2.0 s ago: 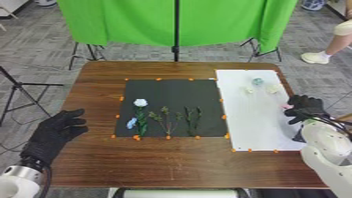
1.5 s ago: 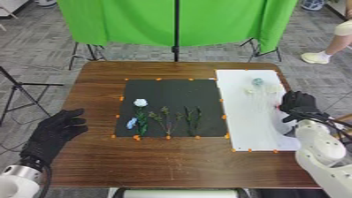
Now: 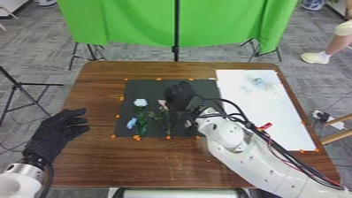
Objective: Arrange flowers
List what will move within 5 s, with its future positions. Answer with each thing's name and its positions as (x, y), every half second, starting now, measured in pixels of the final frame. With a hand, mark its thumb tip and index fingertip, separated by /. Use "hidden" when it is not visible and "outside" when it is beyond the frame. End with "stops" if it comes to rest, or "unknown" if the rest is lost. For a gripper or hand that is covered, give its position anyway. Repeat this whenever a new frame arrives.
pink flower head: (164, 104) (163, 107) (158, 109) (156, 110) stops
small white flower head: (249, 91) (249, 91) (249, 91) (249, 91) hidden (248, 91) (245, 92) (243, 92) (235, 94) (221, 94) (183, 99)
right robot hand: (171, 112)/(166, 103) (170, 114)/(165, 104) (175, 112)/(166, 101) (202, 106)/(192, 94) (245, 101)/(237, 90) (254, 105)/(248, 94) (250, 107)/(245, 94) (245, 109)/(239, 98) (239, 111)/(231, 100) (229, 110)/(219, 97) (187, 109)/(181, 100)

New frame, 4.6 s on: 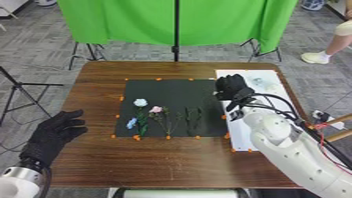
small white flower head: (218, 93) (174, 100) (171, 108) (170, 108) (172, 109) stops
large cream flower head: (273, 89) (273, 89) (273, 89) (273, 89) (273, 89) (273, 89) hidden (265, 89) (230, 88) (194, 89) (193, 96)
right robot hand: (227, 109)/(216, 96) (177, 109)/(172, 101) (175, 114)/(169, 103) (174, 115)/(168, 106) (183, 112)/(174, 103) (221, 103)/(210, 91) (268, 96)/(261, 88) (268, 101)/(262, 94) (238, 102)/(230, 91) (206, 105)/(196, 93) (205, 108)/(195, 99)

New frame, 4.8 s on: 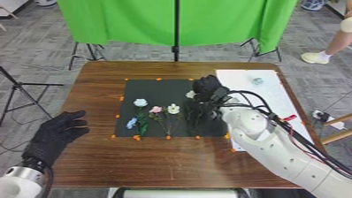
large cream flower head: (193, 95) (194, 98) (195, 99) (196, 101) stops
teal round flower head: (257, 83) (257, 83) hidden hidden hidden (257, 83) hidden (258, 100) (254, 103) (232, 109) (215, 117)
right robot hand: (204, 108)/(195, 98) (206, 109)/(196, 100) (221, 103)/(213, 95) (237, 98)/(230, 90) (254, 94)/(247, 87) (253, 98)/(247, 92) (255, 103)/(248, 95) (261, 107)/(252, 99) (261, 112)/(251, 104) (246, 119)/(233, 110) (229, 127)/(216, 118)

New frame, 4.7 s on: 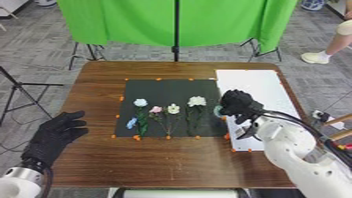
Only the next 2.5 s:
teal round flower head: (219, 112) (213, 121) (207, 119) stops
right robot hand: (237, 122)/(221, 112) (223, 130)/(213, 122) (219, 129)/(208, 120) (221, 129)/(210, 120) (220, 129)/(207, 120) (224, 108)/(218, 96)

